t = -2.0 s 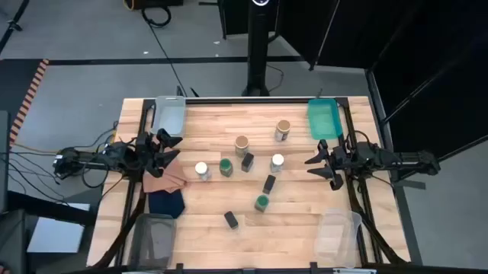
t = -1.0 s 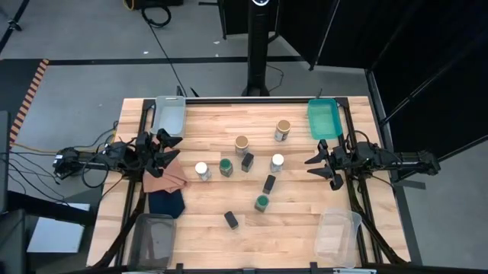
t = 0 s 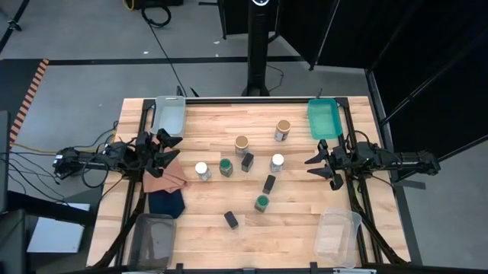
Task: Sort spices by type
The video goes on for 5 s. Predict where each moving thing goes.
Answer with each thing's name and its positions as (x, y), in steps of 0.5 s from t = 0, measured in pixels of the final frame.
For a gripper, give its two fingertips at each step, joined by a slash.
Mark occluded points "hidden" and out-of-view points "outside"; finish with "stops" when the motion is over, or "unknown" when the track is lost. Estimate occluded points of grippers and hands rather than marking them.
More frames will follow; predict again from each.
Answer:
robot's left gripper: (182, 139)/(179, 151) (182, 139)/(180, 152) (182, 138)/(179, 151) (179, 135)/(177, 147) (169, 121)/(167, 128) (191, 127)/(192, 137) (211, 147)/(217, 161) (202, 152)/(208, 165) (197, 154)/(205, 165) (199, 157)/(207, 172) (199, 159)/(206, 174)
robot's right gripper: (307, 170)/(305, 163) (307, 170)/(305, 163) (307, 170)/(305, 163) (307, 170)/(305, 163) (308, 164)/(306, 156) (315, 147)/(314, 140) (314, 147)/(313, 140) (313, 149)/(312, 141) (312, 149)/(311, 142) stops

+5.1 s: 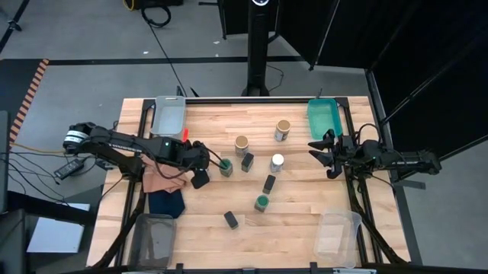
white-capped spice bottle: (203, 171) hidden hidden hidden hidden hidden hidden hidden (176, 108) stops
robot's left gripper: (199, 159)/(206, 173) (200, 160)/(208, 172) (201, 163)/(206, 170) (199, 156)/(206, 162) (186, 137)/(195, 141) (168, 109)/(178, 112) (165, 92)/(175, 94) (168, 94)/(177, 95) (171, 103)/(179, 103) (170, 102)/(181, 104) (176, 88)/(189, 91)

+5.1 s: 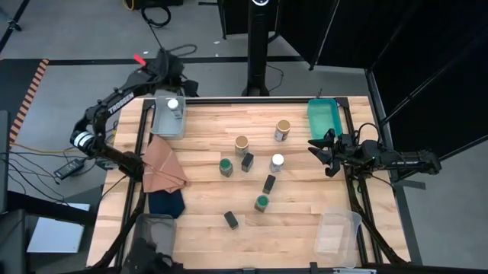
white-capped spice bottle: (277, 163) (277, 163) (277, 163) (277, 163) (277, 163) (277, 163) (277, 163) (278, 161) (275, 136) (262, 113) (215, 102)
robot's left gripper: (183, 82)/(195, 87) (237, 90)/(243, 104) (270, 126)/(272, 141) (280, 146)/(281, 161) (280, 148)/(282, 163) (278, 152)/(280, 167) (278, 154)/(280, 164) (279, 151)/(282, 159) (282, 132)/(286, 141) (261, 95)/(267, 104) (210, 80)/(219, 85)

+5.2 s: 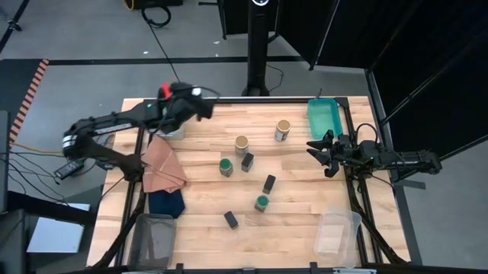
white-capped spice bottle: (197, 97) (179, 112) hidden hidden hidden hidden hidden hidden hidden hidden hidden
robot's left gripper: (189, 90)/(200, 93) (174, 106)/(183, 105) (162, 109)/(171, 107) (167, 113)/(176, 111) (169, 121)/(178, 119) (167, 122)/(179, 120) (169, 120)/(184, 119) (175, 110)/(191, 111) (181, 102)/(198, 104) (197, 95)/(213, 98) (205, 100)/(221, 105)

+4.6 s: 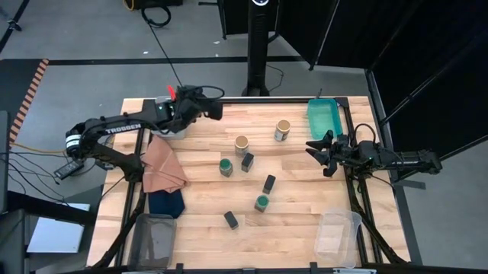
robot's left gripper: (200, 95)/(216, 99) (206, 101)/(222, 107) (210, 107)/(225, 113) (214, 116)/(229, 123) (225, 120)/(239, 129) (230, 137)/(241, 150) (221, 171)/(228, 188) (228, 174)/(234, 191) (235, 172)/(242, 187) (252, 178)/(261, 191) (257, 182)/(263, 198)
robot's right gripper: (306, 149)/(306, 143) (305, 150)/(305, 144) (305, 150)/(306, 143) (305, 149)/(305, 143) (307, 147)/(307, 141) (307, 151)/(306, 146) (310, 158)/(307, 154) (345, 145)/(337, 140) (343, 163)/(335, 154) (319, 179)/(313, 171) (313, 177)/(307, 169)

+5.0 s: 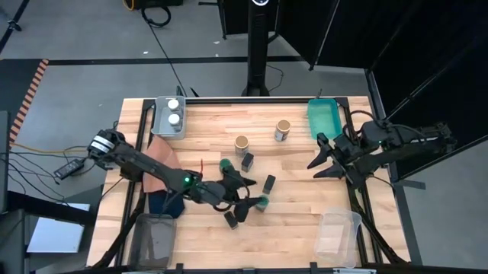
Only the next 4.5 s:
robot's left gripper: (257, 182)/(263, 198) (234, 144)/(247, 156) (219, 142)/(234, 151) (223, 155)/(237, 164) (223, 161)/(237, 170) (224, 160)/(239, 168) (221, 159)/(236, 167) (223, 162)/(235, 169) (228, 165)/(235, 169) (227, 170)/(235, 175)
robot's right gripper: (313, 177)/(307, 169) (307, 172)/(304, 165) (304, 172)/(302, 165) (298, 176)/(296, 168) stops

